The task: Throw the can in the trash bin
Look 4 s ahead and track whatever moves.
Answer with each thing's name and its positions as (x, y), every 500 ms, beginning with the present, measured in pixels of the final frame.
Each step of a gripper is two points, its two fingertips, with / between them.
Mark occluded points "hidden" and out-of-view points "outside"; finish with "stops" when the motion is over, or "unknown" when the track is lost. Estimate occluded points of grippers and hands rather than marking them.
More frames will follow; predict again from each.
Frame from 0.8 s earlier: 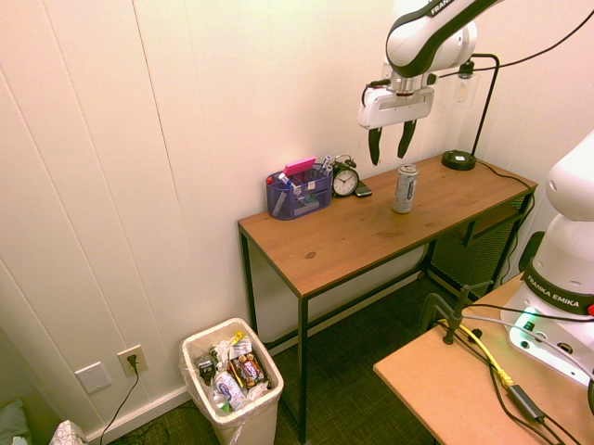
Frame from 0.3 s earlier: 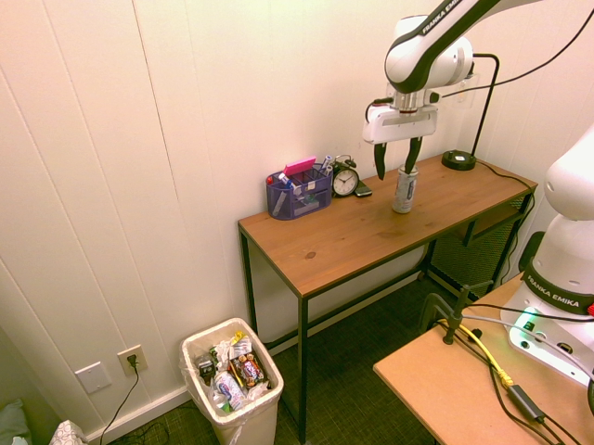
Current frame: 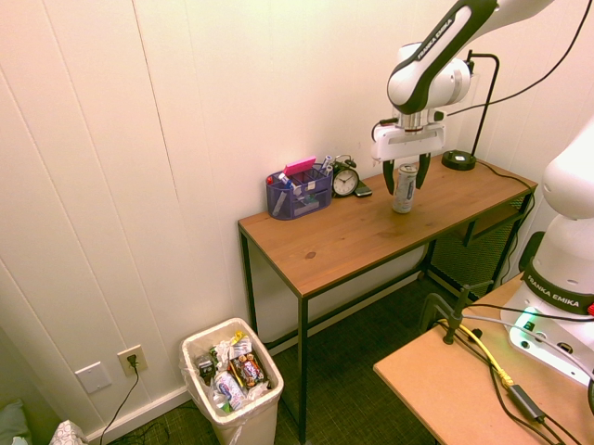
silver drink can: (405, 189) (406, 187) (406, 186) (406, 186) (403, 183) (384, 159) (300, 136) (240, 128) (211, 137)
robot gripper: (392, 194)/(418, 188) (389, 192)/(416, 190) (392, 192)/(415, 190) (394, 192)/(415, 190) (396, 189)/(411, 186) (377, 164)/(395, 160) (290, 145)/(313, 138) (229, 139)/(255, 131) (200, 148)/(227, 141)

